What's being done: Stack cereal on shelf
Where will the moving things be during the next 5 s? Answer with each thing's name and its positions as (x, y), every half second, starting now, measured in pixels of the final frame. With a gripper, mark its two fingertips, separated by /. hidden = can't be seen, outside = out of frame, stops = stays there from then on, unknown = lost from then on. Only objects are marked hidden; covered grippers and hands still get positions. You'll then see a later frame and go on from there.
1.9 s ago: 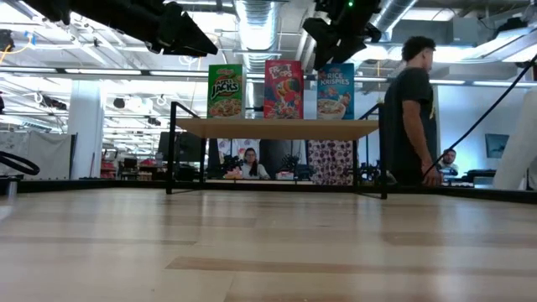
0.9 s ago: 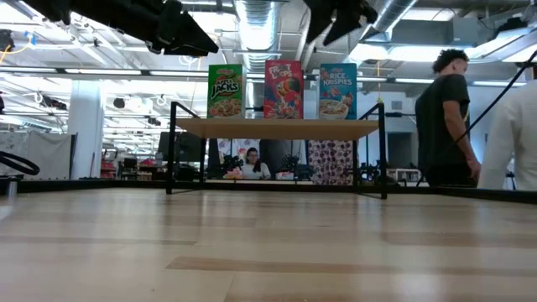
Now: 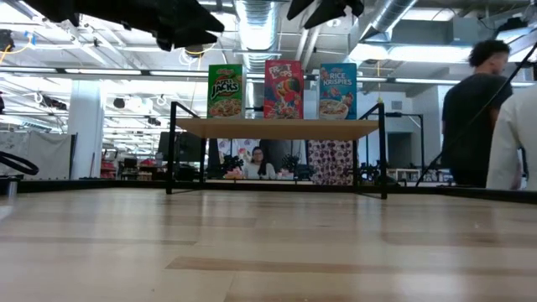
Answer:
robot's left gripper: (218, 37)/(224, 29) (234, 55)/(243, 48) (257, 77)/(269, 74) (263, 84)/(275, 81) (261, 85)/(274, 81) (266, 78)/(279, 72) (266, 81)/(279, 76) (266, 82)/(278, 76) (263, 63)/(274, 57) (221, 57)/(230, 52) (197, 73)/(205, 74)
robot's right gripper: (288, 24)/(305, 33) (288, 24)/(305, 32) (288, 25)/(306, 33) (289, 26)/(306, 33) (289, 26)/(306, 33) (289, 26)/(306, 33) (289, 26)/(306, 33) (289, 26)/(306, 33) (289, 26)/(306, 33) (295, 36)/(311, 45) (274, 64)/(292, 72)

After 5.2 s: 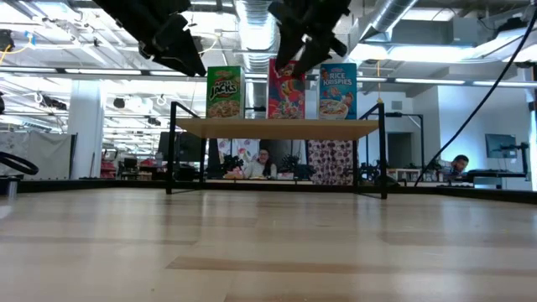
robot's left gripper: (197, 73)/(206, 74) (197, 73)/(206, 74) (197, 73)/(206, 74) (182, 64)/(190, 61) (169, 52)/(177, 44) (169, 55)/(175, 48) stops
robot's right gripper: (274, 72)/(292, 79) (273, 80)/(292, 86) (271, 72)/(290, 80) (284, 28)/(298, 36) (306, 39)/(319, 49) (276, 85)/(289, 87) (264, 88)/(279, 88) (258, 101)/(273, 99) (257, 99)/(273, 98) (258, 100)/(274, 99) (258, 60)/(273, 62)

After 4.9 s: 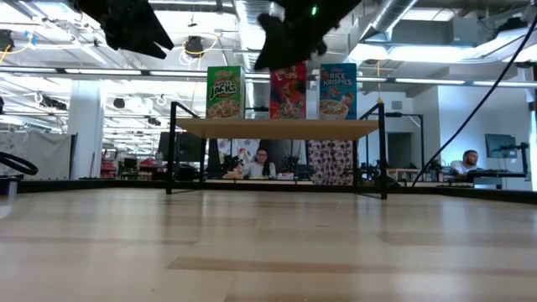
robot's left gripper: (168, 55)/(174, 48) (157, 76)/(163, 69) (154, 81)/(154, 71) (149, 94)/(144, 83) (148, 95)/(141, 83) (148, 95)/(141, 84) (149, 91)/(140, 89) stops
robot's right gripper: (254, 77)/(270, 78) outside/(315, 9) (337, 20)/(344, 33) (345, 25)/(343, 43) (358, 45)/(354, 63) (395, 52)/(386, 72) (408, 80)/(402, 95) (418, 90)/(409, 105) (418, 95)/(409, 108) stops

